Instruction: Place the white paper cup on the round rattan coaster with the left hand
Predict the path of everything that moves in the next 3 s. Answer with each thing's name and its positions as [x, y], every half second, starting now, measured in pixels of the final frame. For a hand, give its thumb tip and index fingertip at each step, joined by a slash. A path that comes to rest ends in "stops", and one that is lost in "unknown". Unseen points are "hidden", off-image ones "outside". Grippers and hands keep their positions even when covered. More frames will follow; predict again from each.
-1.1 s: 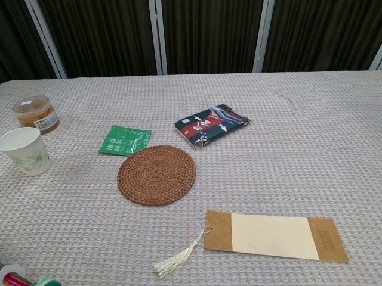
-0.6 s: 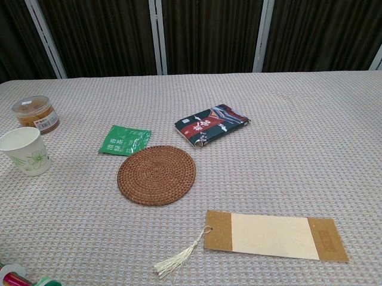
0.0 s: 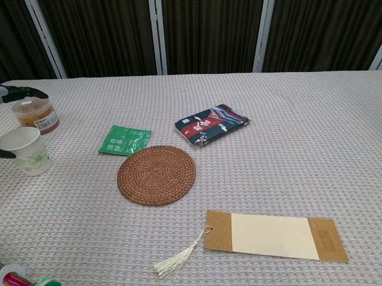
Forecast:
white paper cup: [27, 151] [27, 152] [44, 141] [105, 141] [155, 155] [157, 153] [158, 153]
left robot hand: [16, 156]/[48, 97] [23, 162]/[45, 127] [42, 154]/[62, 121] [104, 157]/[124, 121] [153, 171]/[175, 128] [151, 167]/[180, 107] [76, 121]/[95, 44]

